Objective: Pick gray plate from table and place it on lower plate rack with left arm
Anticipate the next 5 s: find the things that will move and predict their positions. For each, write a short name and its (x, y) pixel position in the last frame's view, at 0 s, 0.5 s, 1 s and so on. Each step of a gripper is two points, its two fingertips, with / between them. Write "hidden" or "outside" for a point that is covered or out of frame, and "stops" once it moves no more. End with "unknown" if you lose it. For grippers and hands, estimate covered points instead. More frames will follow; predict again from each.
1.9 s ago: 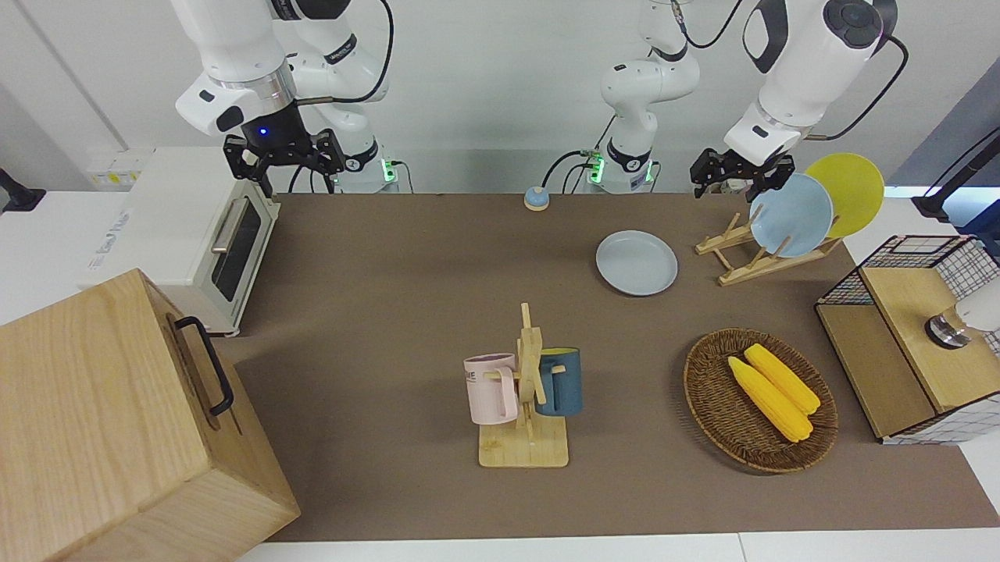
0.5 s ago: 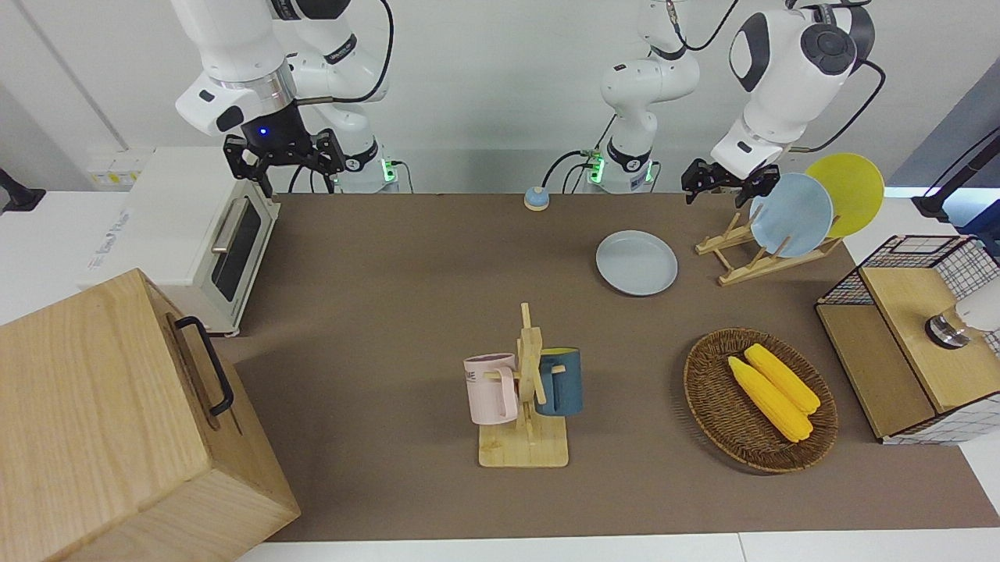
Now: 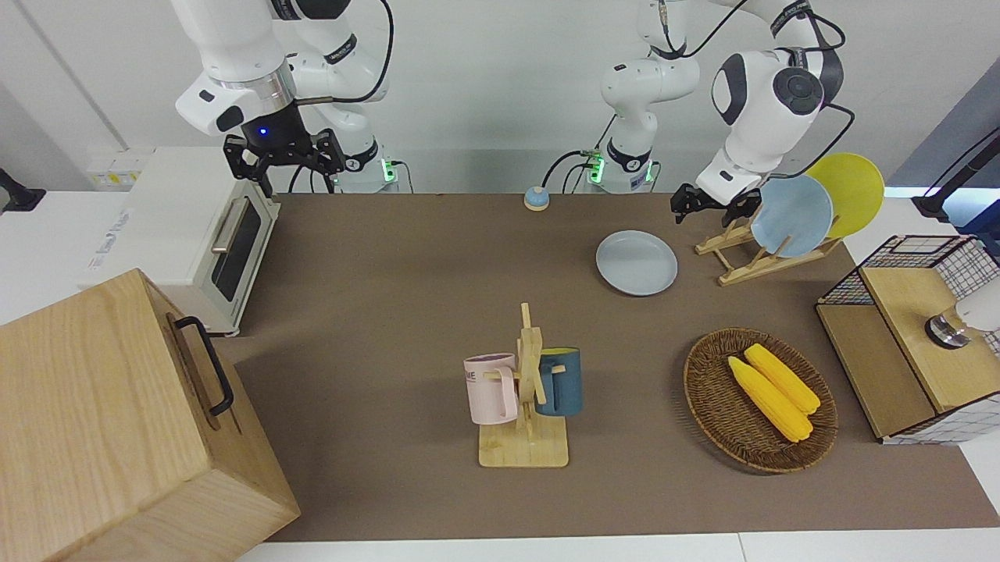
gray plate: (636, 262) (636, 262) (636, 262) (636, 262) (636, 262) (636, 263) (634, 262) (635, 257) (639, 250) (653, 233) (677, 213)
robot's left gripper: (679, 221)/(722, 224) (670, 238)/(710, 240) (658, 256)/(696, 258) (652, 267)/(688, 269) (658, 270)/(682, 272) (668, 272)/(668, 272) (667, 272)/(667, 272) (668, 265)/(668, 265) (674, 255)/(674, 255) (685, 235)/(685, 235) (718, 210)/(718, 210)

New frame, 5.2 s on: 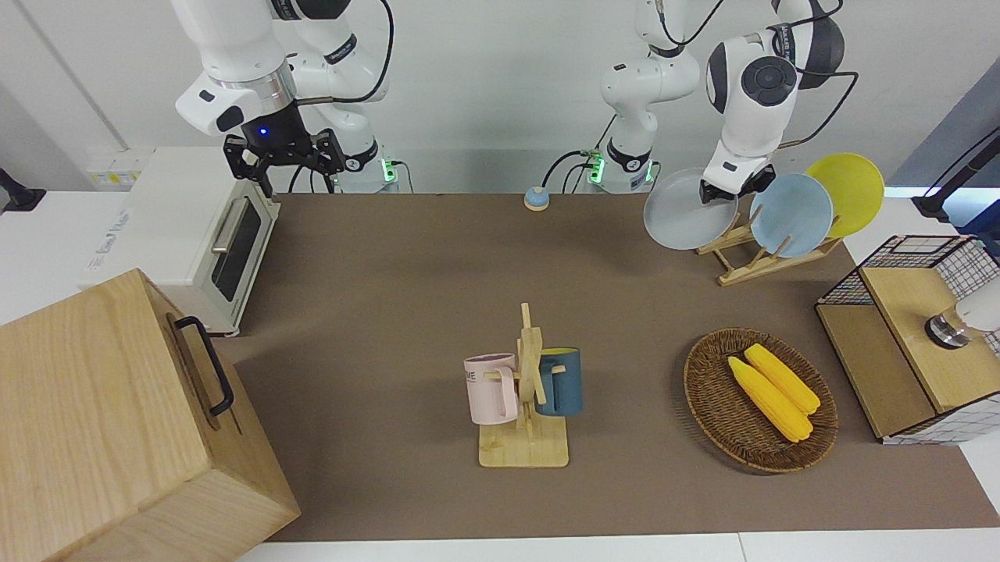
gray plate: (691, 208) (718, 199) (734, 187) (742, 185) (750, 182) (752, 189) (749, 201) (749, 213) (749, 222) stops
robot's left gripper: (731, 200)/(731, 200) (759, 179)/(759, 179) (770, 161)/(770, 161) (782, 148)/(782, 148) (788, 144)/(788, 144) (790, 150)/(790, 150) (783, 163)/(783, 163) (780, 175)/(780, 175) (776, 186)/(776, 186) (772, 190)/(772, 190) (771, 194)/(771, 194)

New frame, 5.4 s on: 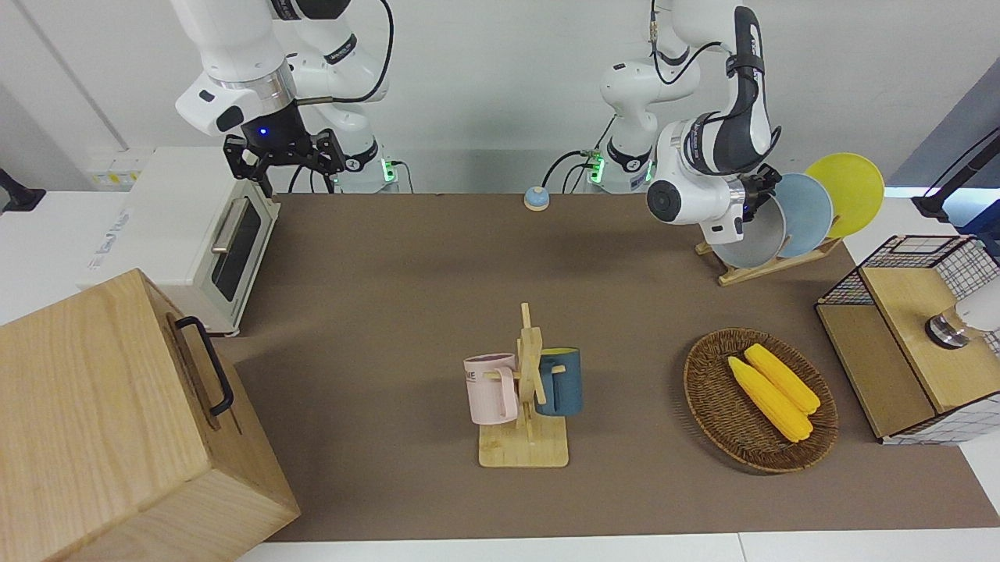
robot's left gripper: (774, 193)/(774, 193) (778, 192)/(778, 192) (777, 193)/(777, 193) (772, 197)/(772, 197) (770, 199)/(770, 199) (764, 207)/(775, 191) (753, 216)/(778, 183) (748, 218)/(773, 185) (731, 218)/(763, 183) (690, 224)/(729, 195) (670, 214)/(717, 206)

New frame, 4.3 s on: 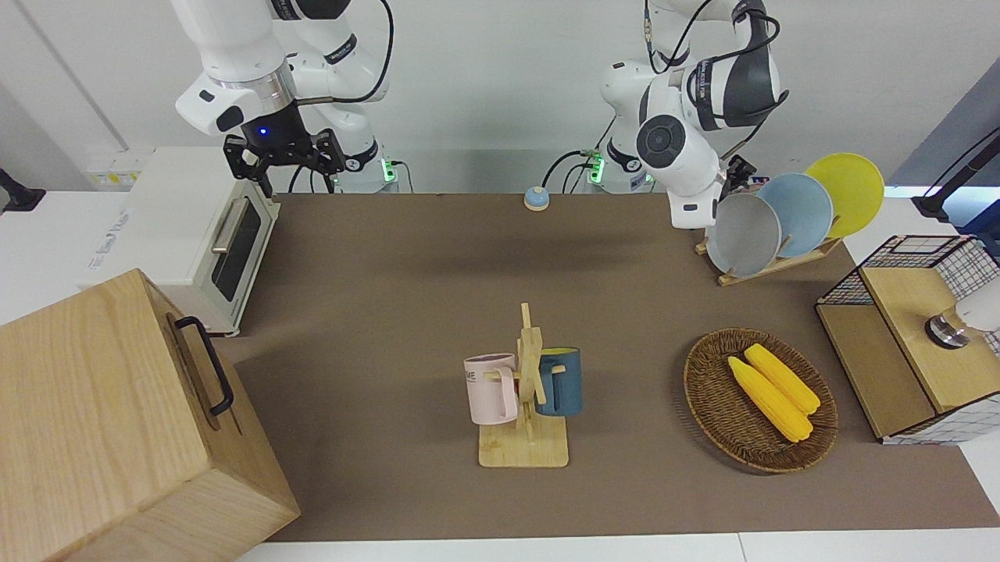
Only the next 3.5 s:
robot's left gripper: (712, 220)/(746, 187) (665, 226)/(708, 207) (675, 207)/(723, 204) (691, 200)/(741, 197) (699, 191)/(752, 196) (706, 191)/(759, 196) (717, 195)/(770, 198) (715, 195)/(768, 198)

